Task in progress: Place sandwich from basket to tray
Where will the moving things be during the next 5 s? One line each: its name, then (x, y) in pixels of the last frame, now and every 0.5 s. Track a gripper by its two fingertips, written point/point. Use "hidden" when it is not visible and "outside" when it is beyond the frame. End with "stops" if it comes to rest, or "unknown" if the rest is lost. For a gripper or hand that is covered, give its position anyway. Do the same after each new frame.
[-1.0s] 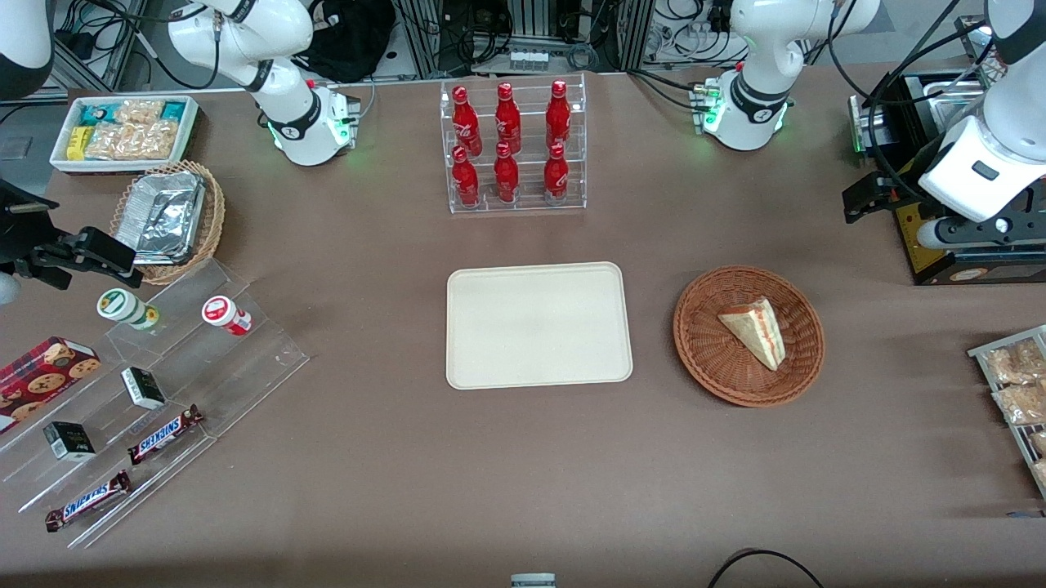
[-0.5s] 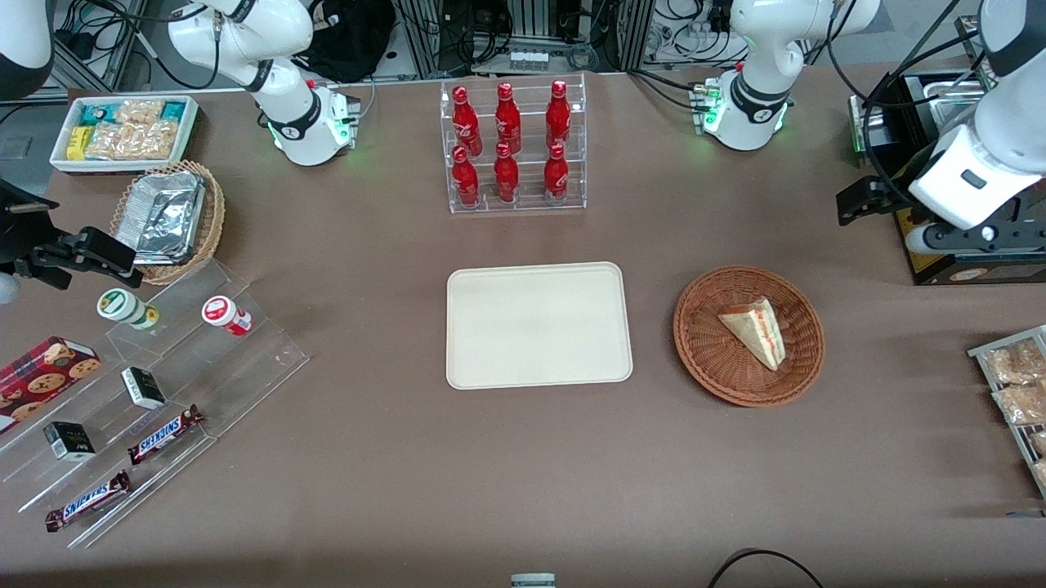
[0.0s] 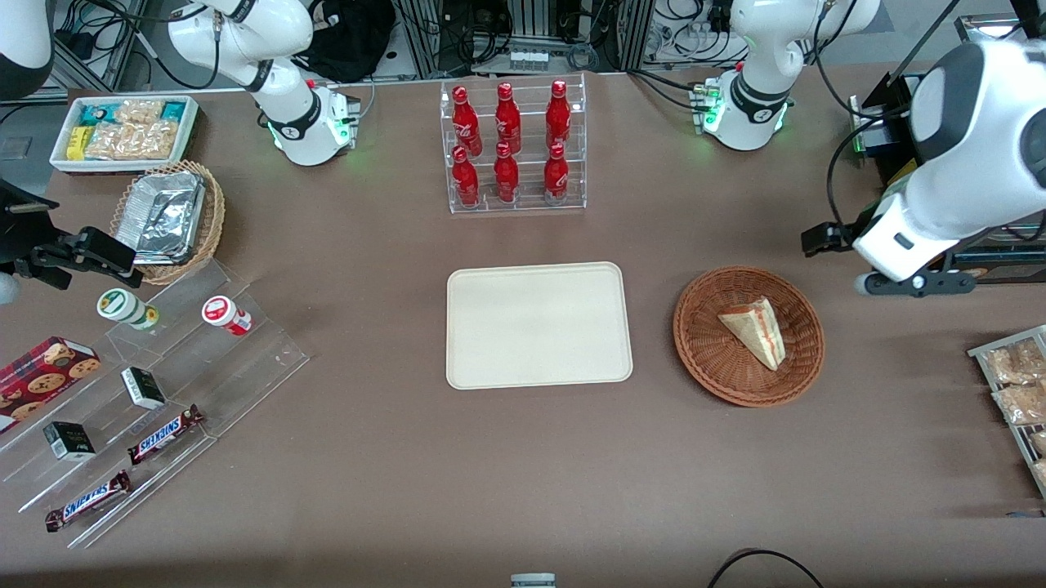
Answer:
triangular sandwich: (753, 332) (753, 332) (753, 332) (753, 332) (753, 332) (756, 329) (760, 325) (763, 322) (701, 322) (618, 322) (562, 322)
right gripper: (806, 250)/(860, 248) (777, 277)/(823, 275) (762, 295)/(803, 296) (753, 317)/(787, 305) (750, 327)/(780, 310) (752, 326)/(778, 310) (754, 323)/(776, 309) (757, 320)/(775, 309) (690, 319)/(712, 311) (606, 321)/(629, 317) (551, 322)/(574, 319)

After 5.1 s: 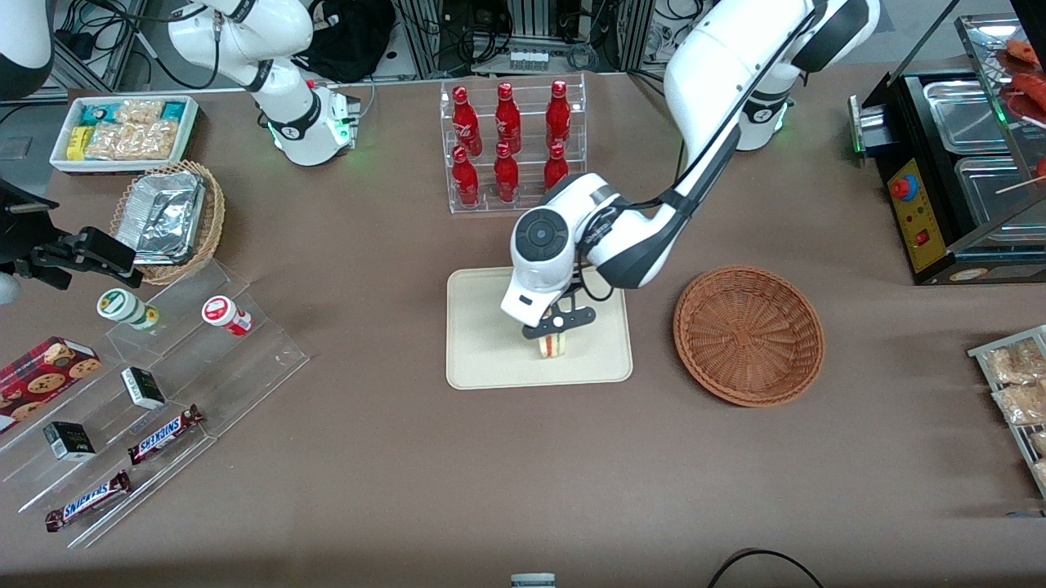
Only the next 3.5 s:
right gripper: (539, 322)/(562, 319) (535, 323)/(560, 319) (530, 323)/(558, 320) (525, 311)/(563, 305) (557, 306)/(599, 298) (650, 307)/(695, 300) (712, 280)/(762, 276) (770, 248)/(824, 247)

